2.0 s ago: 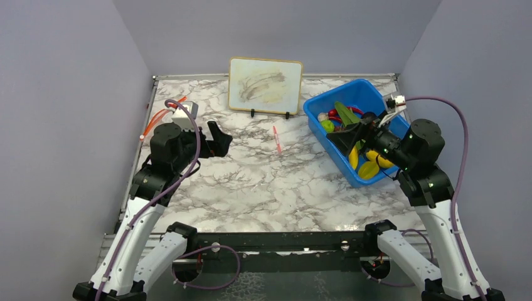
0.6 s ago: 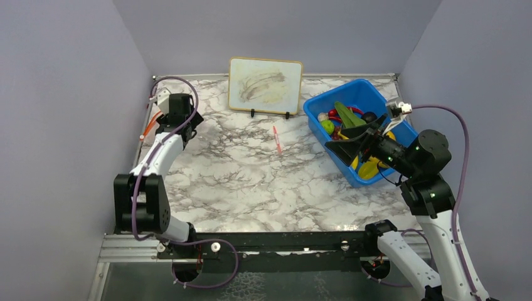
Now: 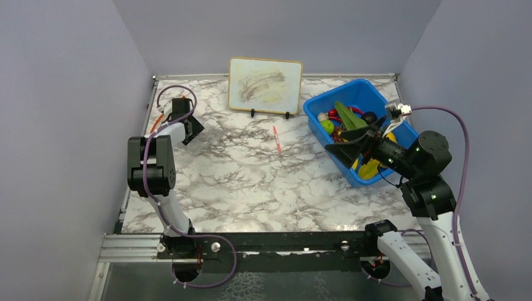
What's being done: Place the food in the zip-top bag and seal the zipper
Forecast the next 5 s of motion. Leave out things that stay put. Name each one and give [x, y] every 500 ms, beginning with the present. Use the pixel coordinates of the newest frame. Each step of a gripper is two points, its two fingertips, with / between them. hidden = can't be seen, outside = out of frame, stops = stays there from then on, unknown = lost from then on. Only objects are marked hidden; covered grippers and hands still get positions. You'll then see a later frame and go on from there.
clear zip-top bag with orange zipper: [178, 136] [201, 150] [226, 161] [226, 161] [224, 161] [224, 161] [224, 161] [242, 166] [250, 172] [251, 171] [249, 162]
robot's left gripper: [191, 137]/[199, 130] [210, 157]/[218, 150] [235, 165]/[242, 158] [221, 138]/[233, 132] [186, 127]/[214, 123] [177, 130]/[206, 126] [187, 136]/[215, 135] [210, 152]/[231, 153] [220, 163]/[238, 161] [228, 163]/[239, 160] [238, 156]/[238, 156]
robot's right gripper: [327, 144]/[341, 132] [326, 138]/[342, 141] [327, 143]/[337, 154] [321, 145]/[330, 157] [268, 173]/[280, 181] [234, 174]/[245, 182] [246, 174]/[247, 174] [267, 178]/[268, 178] [280, 185]/[281, 184] [280, 185]/[280, 184] [275, 176]/[286, 171]

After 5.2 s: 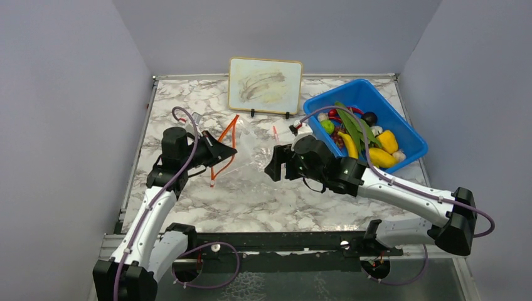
robot's left gripper: [237, 150]/[237, 150] [236, 148]/[236, 148] [235, 148]/[235, 148] [235, 149]/[235, 149] [235, 148]/[236, 148] [232, 147]/[239, 142] [222, 148]/[236, 144] [221, 149]/[236, 146] [221, 150]/[236, 147] [227, 150]/[233, 149] [222, 144]/[222, 144]
robot's right gripper: [266, 169]/[285, 165] [264, 160]/[285, 160] [269, 158]/[291, 158] [258, 159]/[274, 158] [226, 170]/[239, 168] [238, 167]/[239, 167] [242, 162]/[243, 162] [247, 161]/[248, 161] [249, 160]/[251, 161] [251, 164]/[252, 164] [263, 166]/[264, 167]

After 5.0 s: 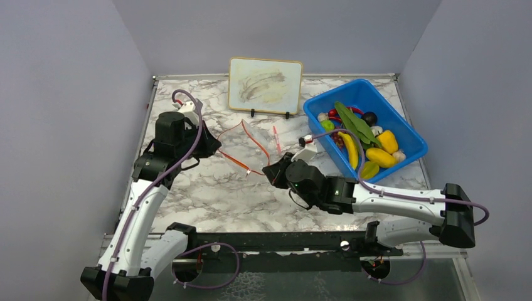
clear zip-top bag with orange zipper: [248, 151] [237, 150] [237, 152] [238, 153] [238, 156] [236, 155] [234, 155] [235, 155] [235, 156] [233, 156] [230, 150]
robot's right gripper: [264, 168]/[265, 168] [249, 160]/[262, 160] [230, 143]/[248, 140] [274, 140]/[277, 140] [247, 153]/[265, 146] [282, 123]/[305, 116] [336, 108]/[359, 105] [347, 121]/[367, 116] [348, 129]/[367, 123] [353, 128]/[360, 125] [354, 121]/[359, 120]

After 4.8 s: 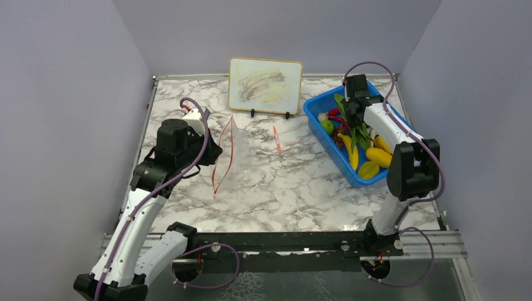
clear zip-top bag with orange zipper: [230, 155] [230, 142] [215, 118] [226, 135] [229, 140] [234, 141] [240, 142] [247, 143] [247, 144] [239, 146] [231, 150]
green leafy vegetable: [354, 124] [350, 114] [331, 129] [296, 163] [259, 194] [253, 192] [249, 188] [245, 181] [242, 172] [245, 161] [243, 160]
robot's left gripper: [222, 149]/[223, 149] [219, 138]/[219, 138] [205, 117]/[205, 117] [218, 135]/[218, 135] [224, 143]/[224, 143] [229, 149]/[229, 149] [232, 151]/[233, 151] [236, 155]/[236, 155] [238, 157]/[238, 157] stops
robot's right gripper: [354, 123]/[359, 122] [351, 115]/[356, 115] [330, 129]/[333, 129] [296, 160]/[298, 161] [256, 192]/[258, 193] [249, 190]/[252, 191] [248, 185]/[251, 188] [241, 177]/[245, 181] [241, 164]/[246, 169] [240, 153]/[246, 158] [237, 153]/[248, 155]

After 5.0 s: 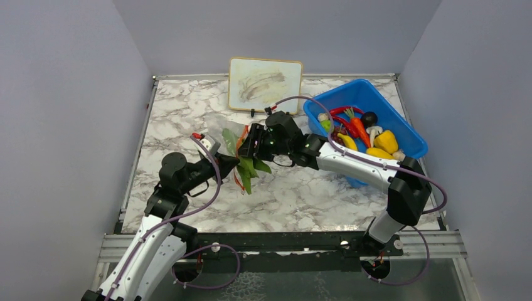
clear zip-top bag with orange zipper: [231, 150] [234, 151] [237, 150] [241, 150] [248, 150] [256, 150] [258, 150] [258, 157] [258, 157] [258, 153] [265, 148]
green leafy vegetable: [243, 160] [246, 176] [247, 176] [248, 172] [251, 165] [253, 158] [256, 157] [257, 167] [257, 170] [256, 170] [268, 168]
robot's left gripper: [240, 159]/[240, 159] [238, 155]/[238, 155] [239, 154]/[239, 154] [241, 147]/[241, 147] [242, 147]/[242, 147] [248, 143]/[248, 143] [251, 141]/[251, 141] [251, 142]/[251, 142] [251, 141]/[251, 141] [249, 141]/[249, 141] [243, 134]/[243, 134]
robot's right gripper: [237, 153]/[248, 155] [243, 166]/[257, 167] [243, 178]/[259, 175] [245, 180]/[253, 178] [244, 167]/[245, 167] [245, 146]/[247, 146] [247, 141]/[250, 141] [251, 150]/[265, 146] [272, 171]/[284, 168] [269, 165]/[270, 165] [264, 144]/[265, 144]

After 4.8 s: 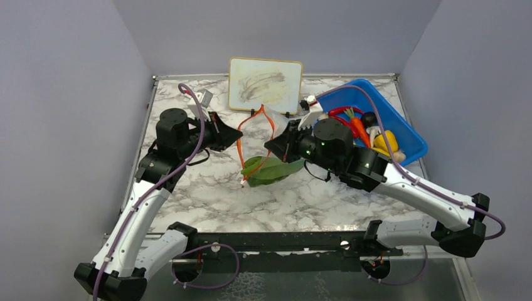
clear zip-top bag with orange zipper: [266, 150] [265, 146] [263, 144] [261, 148] [258, 153] [258, 156] [258, 158] [261, 157] [263, 155] stops
green leafy vegetable: [269, 170] [266, 166] [262, 163] [256, 167] [252, 171] [251, 171] [252, 171] [254, 170] [257, 168] [258, 166] [259, 164]
robot's left gripper: [242, 132]/[242, 132] [251, 130]/[251, 130] [252, 128]/[252, 128] [251, 129]/[251, 129] [250, 133]/[250, 133] [250, 143]/[250, 143] [254, 141]/[254, 141] [257, 139]/[257, 139] [259, 137]/[259, 137] [260, 137]/[260, 137] [262, 132]/[262, 132]
robot's right gripper: [266, 143]/[267, 143] [282, 133]/[283, 133] [272, 131]/[273, 131] [272, 145]/[273, 145] [264, 165]/[265, 165] [263, 176]/[270, 176] [274, 162]/[285, 153] [261, 173]/[264, 158] [248, 201]/[246, 181] [247, 179]/[247, 177] [252, 184]/[255, 164]

